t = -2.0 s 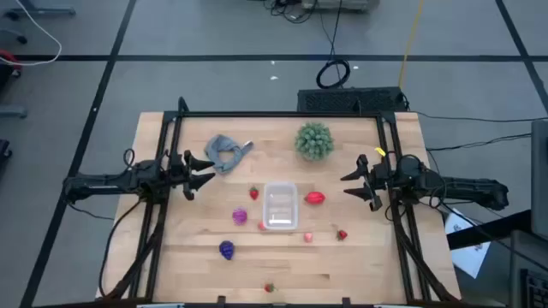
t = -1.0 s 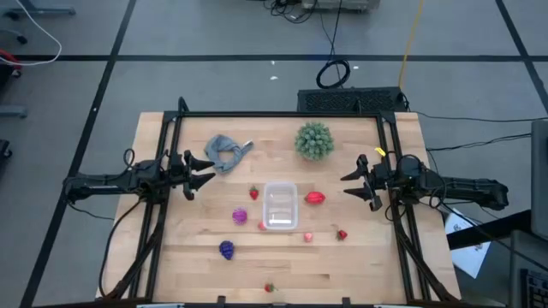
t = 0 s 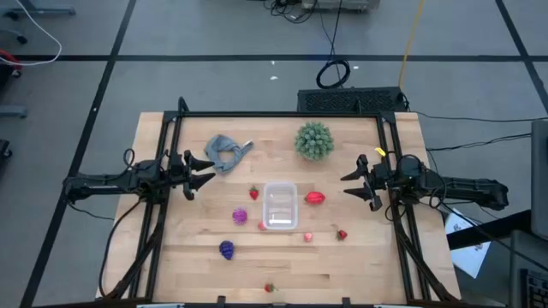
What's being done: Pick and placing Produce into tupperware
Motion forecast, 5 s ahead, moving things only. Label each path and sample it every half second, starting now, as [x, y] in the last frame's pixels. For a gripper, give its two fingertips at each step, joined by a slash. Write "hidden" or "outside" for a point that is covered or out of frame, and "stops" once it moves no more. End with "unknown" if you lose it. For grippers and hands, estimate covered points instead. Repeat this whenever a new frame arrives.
robot's left gripper: [215, 165]/[216, 175] [215, 165]/[216, 175] [215, 165]/[215, 175] [212, 164]/[209, 173] [212, 162]/[210, 174] [242, 169]/[245, 181] [257, 194]/[260, 206] [226, 188]/[233, 200] [226, 188]/[233, 200] [226, 191]/[232, 203] [229, 192]/[235, 209]
robot's right gripper: [342, 192]/[339, 182] [343, 191]/[340, 181] [360, 192]/[353, 183] [349, 191]/[343, 180] [318, 171]/[316, 159] [314, 170]/[313, 159] [321, 174]/[320, 163] stops

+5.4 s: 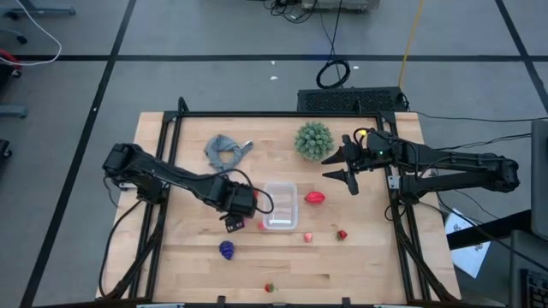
purple toy fruit: [240, 216] hidden hidden hidden hidden hidden hidden hidden hidden [272, 192] [277, 197]
robot's left gripper: [231, 197]/[236, 217] [233, 202]/[239, 222] [234, 203]/[240, 223] [235, 205]/[241, 224] [235, 204]/[241, 224] [235, 205]/[241, 223] [237, 207]/[241, 221] [237, 208]/[242, 221] [241, 202]/[245, 216] [270, 182]/[272, 198] [273, 191]/[275, 206]
robot's right gripper: [322, 174]/[321, 163] [322, 174]/[321, 163] [322, 174]/[321, 163] [322, 174]/[321, 163] [322, 174]/[321, 163] [322, 174]/[321, 163] [322, 174]/[321, 163] [322, 174]/[321, 163] [322, 173]/[321, 163] [323, 171]/[322, 160] [332, 149]/[334, 138]

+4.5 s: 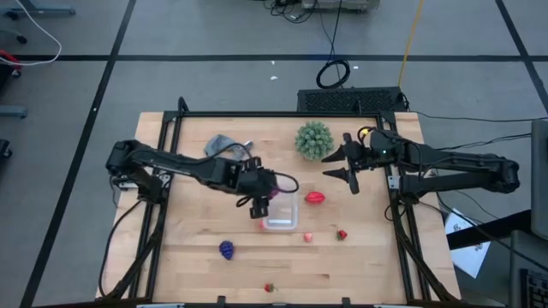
purple toy fruit: [272, 192] [277, 197] [278, 201] [279, 197] stops
robot's left gripper: [270, 182]/[272, 198] [273, 191]/[275, 206] [276, 196]/[278, 210] [276, 192]/[278, 205] [275, 188]/[279, 202] [276, 185]/[279, 201] [258, 171]/[262, 189] [236, 180]/[247, 193] [243, 183]/[255, 192] [246, 186]/[257, 194] [247, 191]/[257, 199]
robot's right gripper: [323, 171]/[322, 160] [332, 149]/[334, 138] stops

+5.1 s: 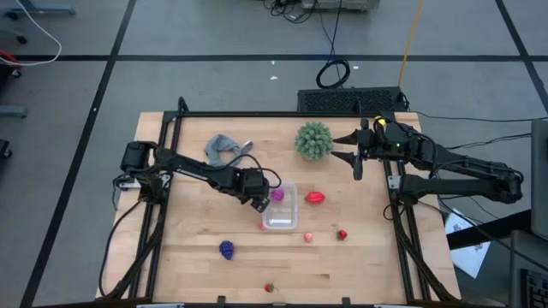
robot's left gripper: [248, 191]/[259, 199] [248, 192]/[258, 200] [249, 190]/[258, 200] [249, 190]/[258, 200] [249, 190]/[258, 200] [251, 192]/[257, 199] [250, 189]/[255, 195] [257, 188]/[261, 194] [275, 201]/[278, 210] [276, 208]/[278, 216] [276, 206]/[279, 214]

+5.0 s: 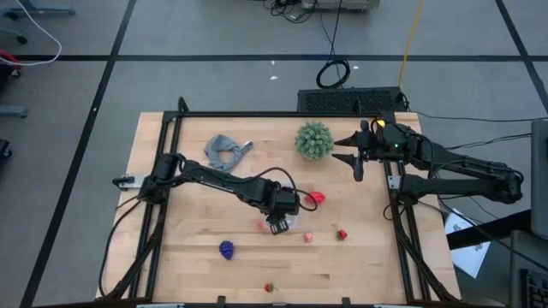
robot's left gripper: [276, 206]/[279, 214] [276, 205]/[279, 214] [276, 205]/[279, 213] [276, 205]/[279, 215] [275, 200]/[279, 211] [248, 204]/[253, 215] [232, 234]/[241, 242] [221, 256]/[233, 257] [224, 253]/[234, 254] [222, 255]/[234, 254] [224, 252]/[239, 249]

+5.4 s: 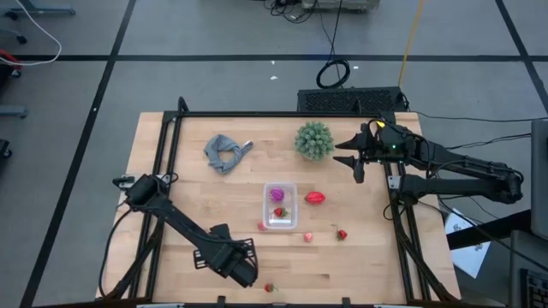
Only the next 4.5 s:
robot's left gripper: [219, 255]/[234, 251] [214, 252]/[229, 249] [214, 251]/[232, 248] [215, 250]/[233, 247] [217, 251]/[233, 249] [219, 250]/[232, 249] [223, 241]/[237, 240] [266, 199]/[278, 200] [278, 194]/[289, 197] [275, 204]/[287, 207]

